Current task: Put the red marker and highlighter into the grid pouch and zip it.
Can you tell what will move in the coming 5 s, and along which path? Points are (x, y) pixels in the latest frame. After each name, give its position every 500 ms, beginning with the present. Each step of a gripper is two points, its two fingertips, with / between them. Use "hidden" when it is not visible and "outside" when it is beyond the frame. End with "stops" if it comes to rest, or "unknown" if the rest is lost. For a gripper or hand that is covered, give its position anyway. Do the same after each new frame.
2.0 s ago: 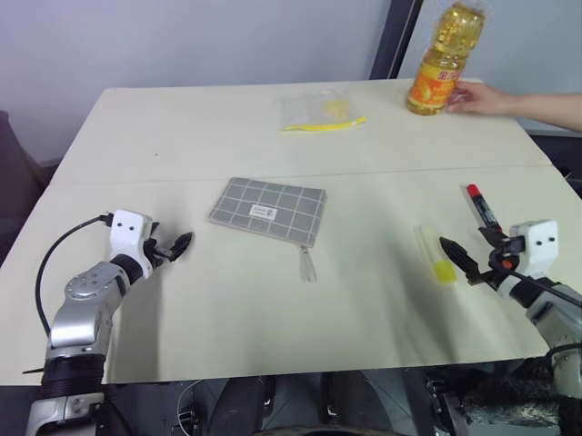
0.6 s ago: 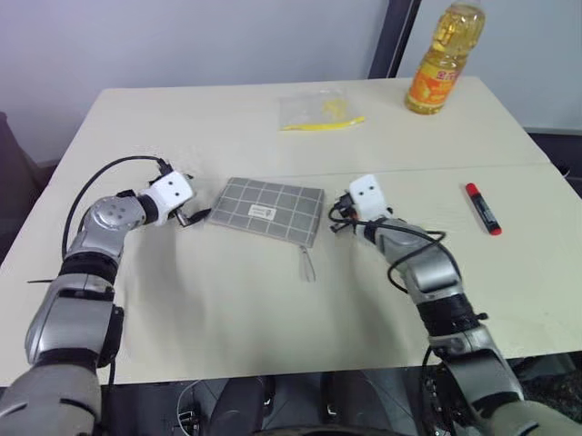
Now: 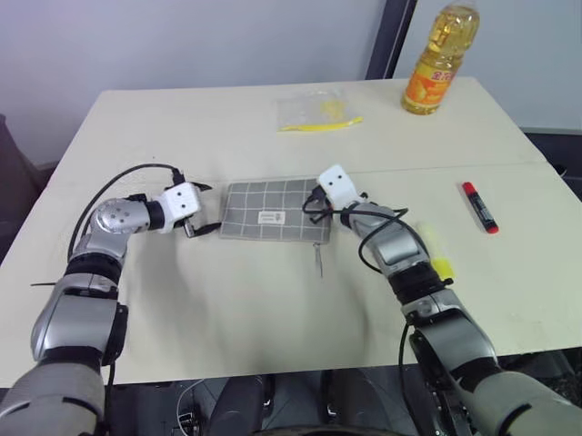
gray grid zipper pouch: (276, 211) (275, 217) (273, 219) (276, 220) (279, 222) (271, 230) (268, 225) (305, 189) (318, 189) (329, 192) (339, 195)
left gripper: (222, 224)/(213, 188) (219, 240)/(218, 201) (218, 251)/(228, 213) (224, 247)/(230, 211) (231, 249)/(237, 210) (244, 261)/(256, 217) (245, 247)/(255, 237) (278, 204)/(272, 199) (296, 207)/(289, 203) (304, 209)/(298, 205) (312, 211)/(307, 207)
right gripper: (310, 203)/(316, 197) (312, 202)/(318, 196) (311, 202)/(317, 196) (309, 207)/(316, 202) (314, 209)/(320, 204) (317, 215)/(324, 210) (319, 214)/(326, 209) (376, 200)/(400, 191) (351, 191)/(387, 179) (336, 204)/(359, 195) (320, 217)/(332, 211)

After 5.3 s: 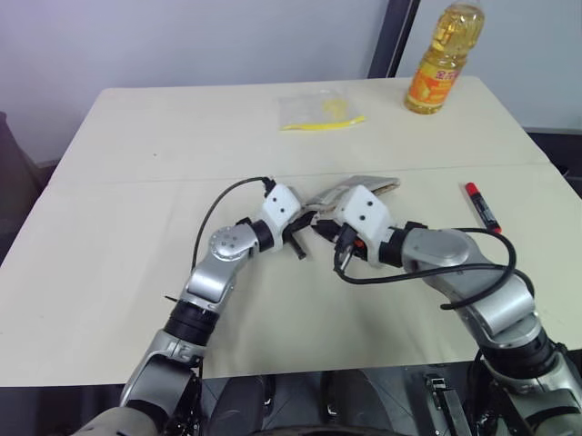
gray grid zipper pouch: (346, 196) (347, 199) (348, 202) (351, 204) (354, 216) (357, 227) (356, 240) (357, 225) (358, 210) (355, 200) (348, 194)
yellow highlighter: hidden hidden hidden (417, 229) (408, 240) (399, 251) (385, 259) (378, 240) (371, 220) (363, 207) (352, 197)
red and black marker: (484, 209) (486, 210) (489, 211) (491, 213) (491, 213) (491, 213) (491, 213) (491, 213) (491, 213) (493, 213) (449, 213)
left gripper: (317, 212)/(313, 208) (320, 214)/(316, 210) (324, 219)/(320, 214) (326, 223)/(325, 217) (329, 231)/(328, 225) (331, 238)/(332, 232) (332, 250)/(334, 245) (333, 239)/(333, 233) (334, 227)/(332, 221) (332, 219)/(328, 213) (323, 211)/(318, 206)
right gripper: (311, 224)/(316, 221) (343, 233)/(353, 226) (385, 240)/(401, 230) (414, 246)/(433, 235) (406, 256)/(423, 243) (399, 266)/(413, 251) (397, 272)/(409, 255) (429, 252)/(445, 236) (461, 232)/(481, 216) (486, 223)/(501, 214) (453, 232)/(466, 224)

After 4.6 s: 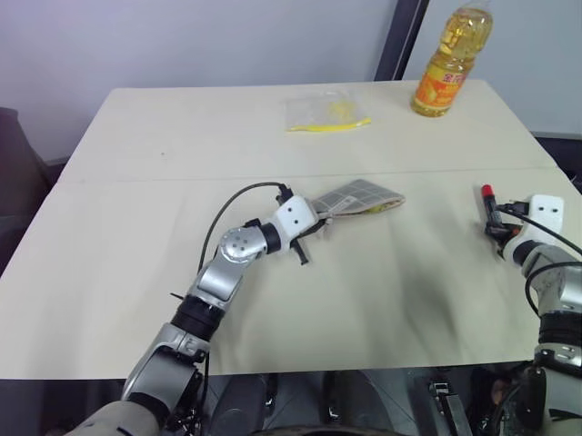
gray grid zipper pouch: (353, 200) (346, 193) (355, 199) (358, 213) (360, 227) (362, 226) (371, 199) (380, 182) (371, 188) (363, 201) (352, 223)
yellow highlighter: (362, 206) (350, 195) (357, 201) (357, 219) (365, 229) (368, 226) (374, 197) (383, 180) (374, 184) hidden hidden
red and black marker: (494, 213) (437, 213) (416, 226) (397, 238) (374, 240) (370, 235) (380, 203) (391, 186) (382, 188) hidden hidden
left gripper: (330, 218)/(326, 213) (321, 209)/(316, 204) (327, 211)/(324, 205) (329, 224)/(327, 217) (335, 235)/(335, 229) (336, 235)/(334, 229) (340, 213)/(336, 209) (350, 201)/(346, 197) (344, 201)/(339, 198) (335, 206)/(329, 201) (309, 234)/(297, 205)
right gripper: (488, 224)/(500, 219) (445, 234)/(457, 225) (423, 246)/(435, 237) (410, 253)/(420, 242) (386, 250)/(395, 240) (381, 253)/(396, 221) (376, 241)/(402, 213) (340, 213)/(361, 204) (375, 194)/(384, 188) (433, 188)/(438, 185) (423, 229)/(449, 216)

